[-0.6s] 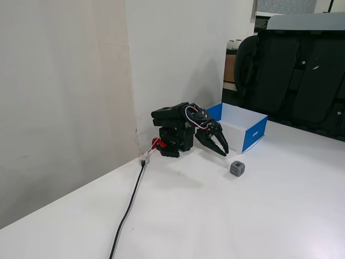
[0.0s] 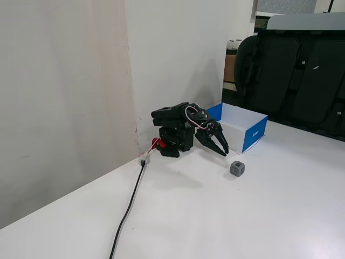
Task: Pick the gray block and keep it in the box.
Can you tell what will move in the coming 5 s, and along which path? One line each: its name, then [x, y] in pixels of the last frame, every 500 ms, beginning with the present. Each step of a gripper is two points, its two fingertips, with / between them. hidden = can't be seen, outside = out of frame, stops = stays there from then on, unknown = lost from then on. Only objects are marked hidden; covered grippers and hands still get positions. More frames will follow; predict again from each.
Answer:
gray block: [237, 169] [237, 169] [237, 169] [237, 169] [237, 169] [237, 169] [237, 169] [235, 168] [242, 147] [246, 132] [241, 128]
robot gripper: [225, 156]/[227, 153] [227, 148]/[229, 145] [228, 139]/[230, 137] [230, 139]/[233, 136] [235, 149]/[239, 148] [234, 157]/[247, 156] [230, 166]/[247, 167] [228, 168]/[242, 170] [237, 150]/[250, 149] [241, 130]/[254, 126] [237, 118]/[248, 113]

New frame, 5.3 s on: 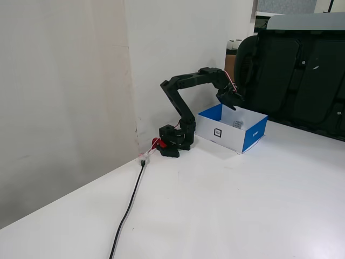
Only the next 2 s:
robot gripper: [235, 110]/[245, 105] [247, 117]/[252, 114] [250, 126]/[252, 124] [239, 142]/[241, 139] [231, 152]/[233, 149]

